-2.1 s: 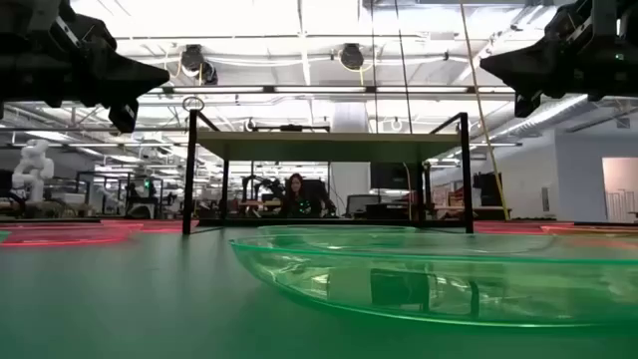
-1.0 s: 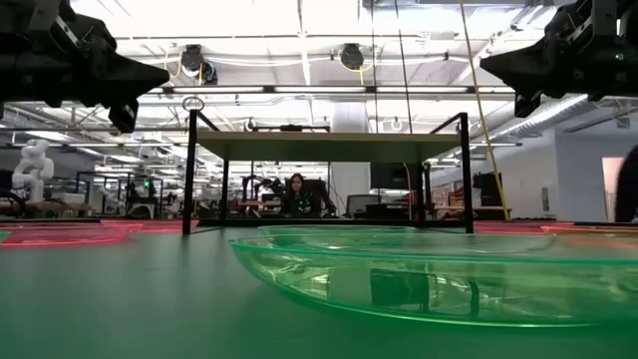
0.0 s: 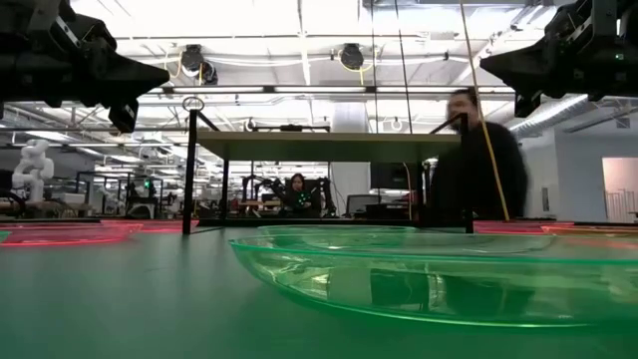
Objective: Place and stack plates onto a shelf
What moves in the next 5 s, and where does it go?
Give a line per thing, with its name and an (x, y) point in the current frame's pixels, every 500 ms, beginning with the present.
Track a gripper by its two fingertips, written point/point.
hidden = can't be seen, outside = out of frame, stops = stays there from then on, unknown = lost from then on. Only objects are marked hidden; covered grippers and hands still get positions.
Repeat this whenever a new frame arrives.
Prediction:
robot's right gripper: (483, 71)/(483, 71) (483, 71)/(483, 71) (483, 71)/(483, 71) (483, 71)/(483, 71) (483, 71)/(483, 71) (483, 71)/(483, 71) (487, 41)/(487, 41) (486, 36)/(486, 37) (473, 38)/(473, 39) (488, 128)/(488, 128) (499, 174)/(504, 172)

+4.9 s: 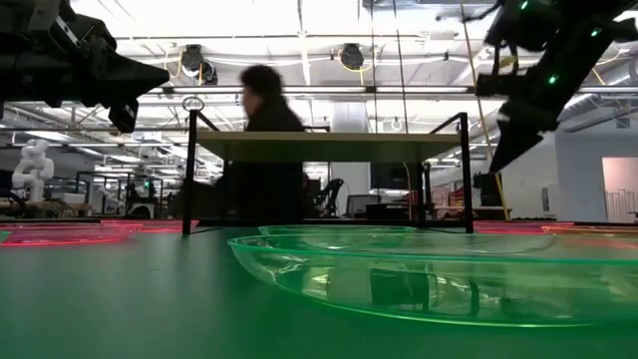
pink translucent plate: (521, 228) (521, 228) (521, 228) (528, 226) (540, 223) (557, 217) (538, 185) (488, 124) (444, 104) (407, 117) (385, 127)
robot's right gripper: (492, 165)/(496, 163) (523, 196)/(528, 191) (527, 222)/(532, 212) (528, 229)/(533, 220) (539, 229)/(541, 227) (538, 209)/(538, 209) (508, 162)/(508, 162) (459, 87)/(459, 87) (399, 78)/(399, 78) (369, 98)/(369, 98) (367, 118)/(367, 118)

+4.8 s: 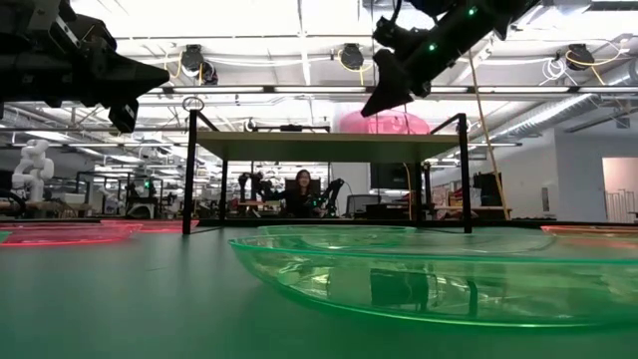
robot's left gripper: (168, 76)/(167, 74) (168, 76)/(167, 74) (168, 76)/(167, 74) (168, 76)/(167, 74) (168, 76)/(167, 74) (168, 76)/(167, 74) (164, 41)/(163, 39) outside outside (213, 45)/(212, 44) (225, 137)/(221, 139)
robot's right gripper: (365, 113)/(365, 113) (366, 118)/(367, 118) (345, 88)/(350, 90) (357, 6)/(359, 13) outside outside outside outside outside stops

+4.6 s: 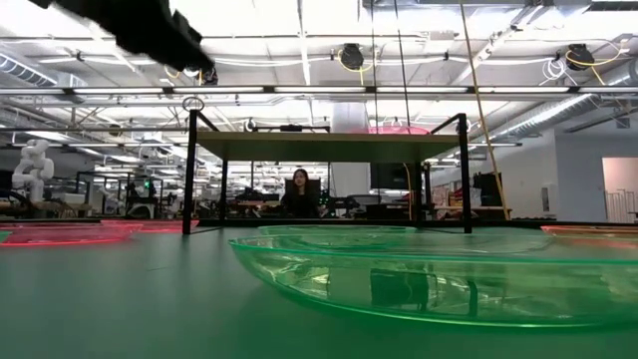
green translucent plate: (337, 237) (337, 237) (337, 237) (335, 220) (331, 175) (305, 114) (294, 109) (290, 124) (287, 131) stops
robot's left gripper: (212, 69)/(211, 69) (238, 147)/(231, 152) (293, 185)/(267, 211) (292, 220)/(269, 241) (285, 222)/(284, 222) (273, 78)/(272, 78) (271, 98)/(271, 98) (268, 119)/(268, 119) (263, 136)/(261, 137) (254, 133)/(249, 137) (263, 89)/(259, 92)

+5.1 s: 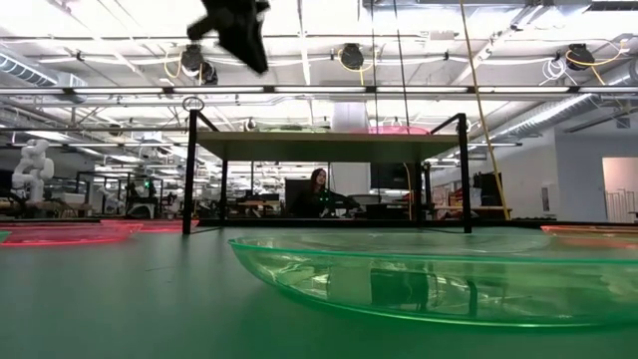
robot's left gripper: (267, 67)/(264, 70) outside outside outside stops
robot's right gripper: outside outside outside outside/(452, 2) outside/(452, 3) (455, 8)/(449, 21) (453, 17)/(448, 30) (439, 20)/(436, 31) (435, 19)/(433, 30) (451, 54)/(448, 64) (443, 64)/(442, 72)

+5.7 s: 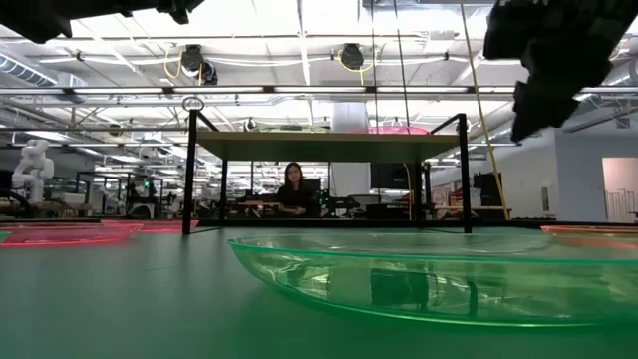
orange translucent plate: (606, 237) (606, 237) (606, 237) (606, 237) (606, 237) (606, 237) (599, 217) (592, 197) (518, 122) (469, 108) (426, 109)
robot's right gripper: (516, 125)/(514, 136) (545, 133)/(543, 137) (630, 134)/(623, 139) outside outside outside outside (632, 158)/(632, 158) (529, 81)/(529, 81) (417, 31)/(417, 31) (379, 86)/(379, 86)

